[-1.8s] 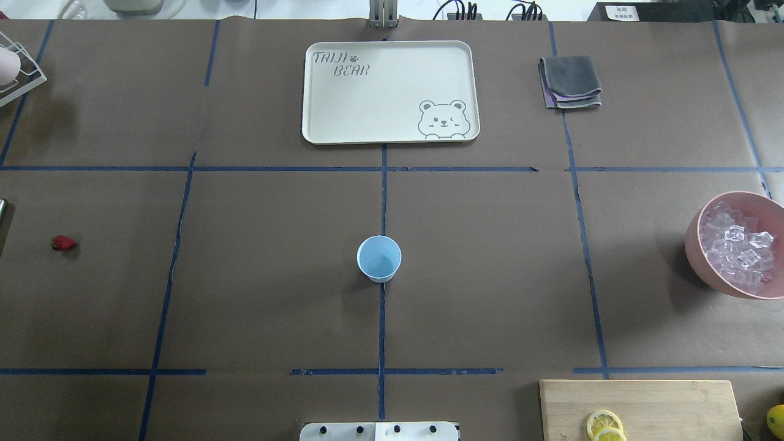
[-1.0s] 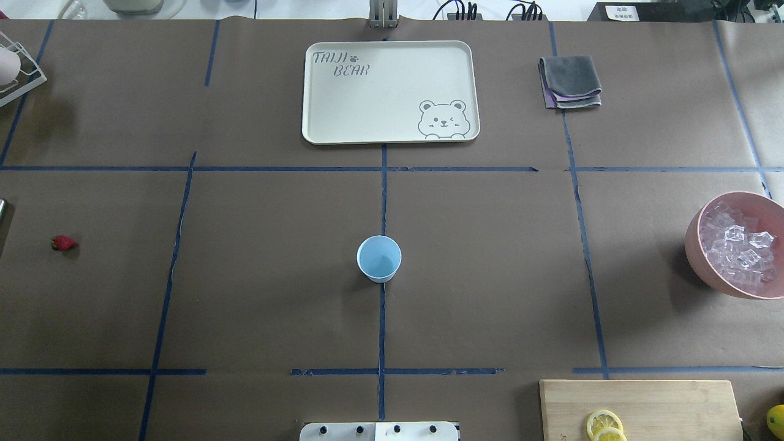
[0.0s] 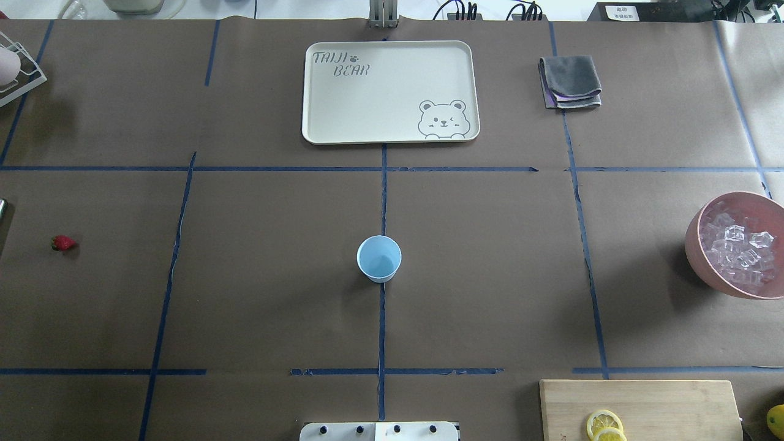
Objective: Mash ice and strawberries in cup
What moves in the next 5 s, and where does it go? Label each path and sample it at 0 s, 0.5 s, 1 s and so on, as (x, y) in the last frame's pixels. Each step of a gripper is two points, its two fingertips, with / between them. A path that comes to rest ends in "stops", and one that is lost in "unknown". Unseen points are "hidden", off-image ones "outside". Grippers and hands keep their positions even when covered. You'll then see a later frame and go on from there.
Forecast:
robot's right gripper: outside outside outside (776, 240)/outside (765, 233)/(783, 211) (757, 234)/(774, 213) (758, 240)/(775, 219) (755, 245)/(771, 224) (757, 247)/(773, 228) stops

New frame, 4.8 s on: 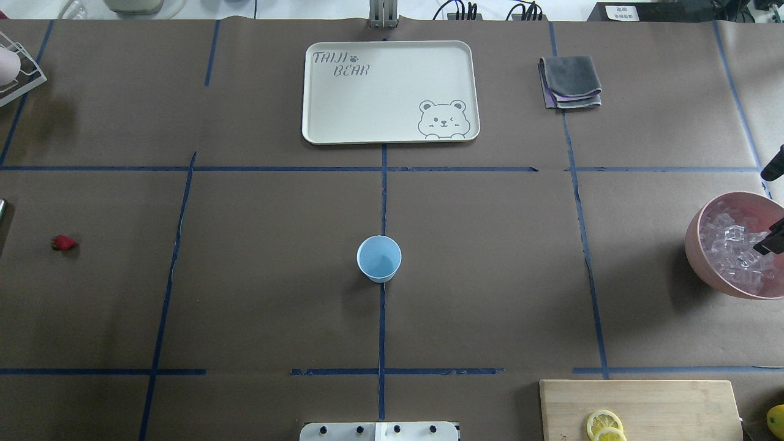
clear ice cube: (762, 240) (762, 241) (766, 240) hidden hidden (710, 173) (570, 184) (450, 233) (390, 250) (384, 255) (379, 255)
robot's right gripper: (759, 250)/(773, 232) (757, 251)/(771, 234) (761, 247)/(767, 239) (782, 241)/outside outside (712, 163)/(723, 157) (553, 184)/(565, 181) (445, 235)/(458, 233) (396, 251)/(410, 249) (382, 258)/(395, 255) (374, 259)/(387, 256)

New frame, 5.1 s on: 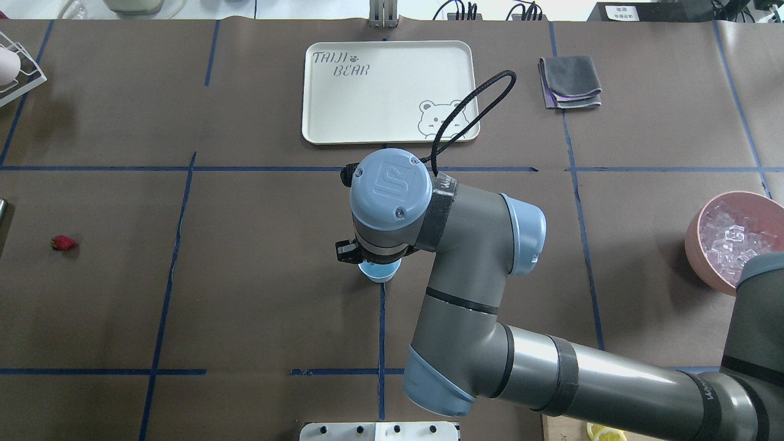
robot's right gripper: (373, 259)/(386, 256) (366, 260)/(393, 255) (386, 221)/(439, 214) (499, 193)/(552, 184) (631, 198)/(684, 186) (707, 237)/(752, 220) (738, 251)/(778, 234) (745, 261)/(780, 244) (737, 272)/(766, 256) (735, 275)/(757, 261) (736, 275)/(758, 261)

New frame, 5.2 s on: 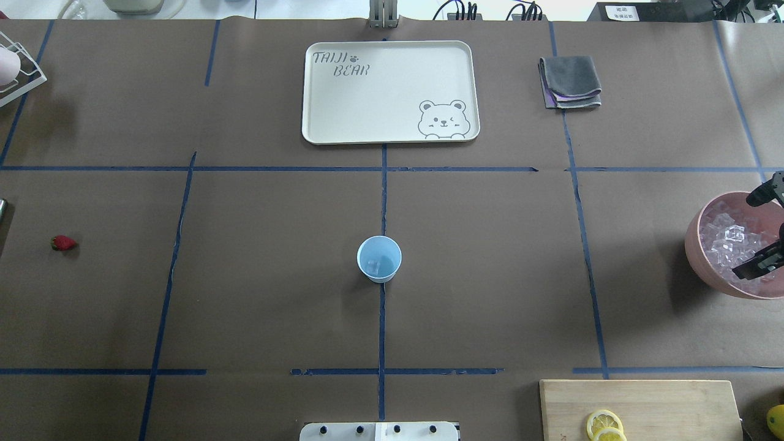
clear ice cube: (747, 258) (748, 260) (756, 252) (687, 228) (617, 203) (529, 214) (434, 236) (384, 250) (381, 255) (378, 260) (377, 262)
robot's right gripper: (737, 274)/(759, 260) (741, 270)/(759, 259) (754, 259)/(763, 254) (761, 240)/(770, 235) (640, 206)/(650, 202) (490, 217)/(502, 214) (406, 234)/(418, 232) (380, 251)/(392, 249) (374, 257)/(386, 254) (365, 258)/(393, 252) (387, 231)/(439, 221)

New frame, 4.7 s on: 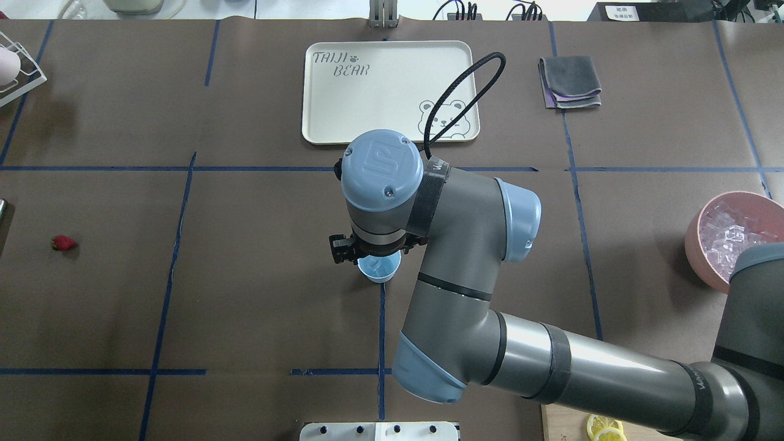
robot's right gripper: (360, 257)/(401, 248) (427, 217)/(480, 207) (573, 189)/(623, 176) (692, 211)/(743, 201) (730, 223)/(782, 219) (725, 219)/(773, 216) (724, 224)/(768, 222) (718, 232)/(756, 230) (717, 236)/(751, 234) stops

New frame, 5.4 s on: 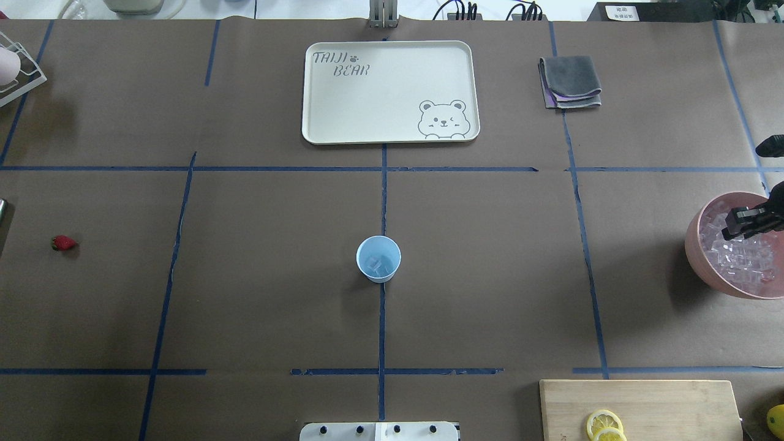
clear ice cube: (734, 234) (729, 217) (677, 182) (531, 194) (476, 212) (431, 231) (387, 249) (379, 256) (380, 258) stops
robot's right gripper: (723, 235)/(742, 234) (729, 217)/(740, 217) (661, 181)/(673, 179) (519, 192)/(531, 191) (437, 236)/(450, 234) (393, 251)/(405, 250) (373, 253)/(385, 252) (369, 254)/(387, 251) (353, 247)/(402, 240) (394, 204)/(449, 195) (486, 166)/(543, 156)

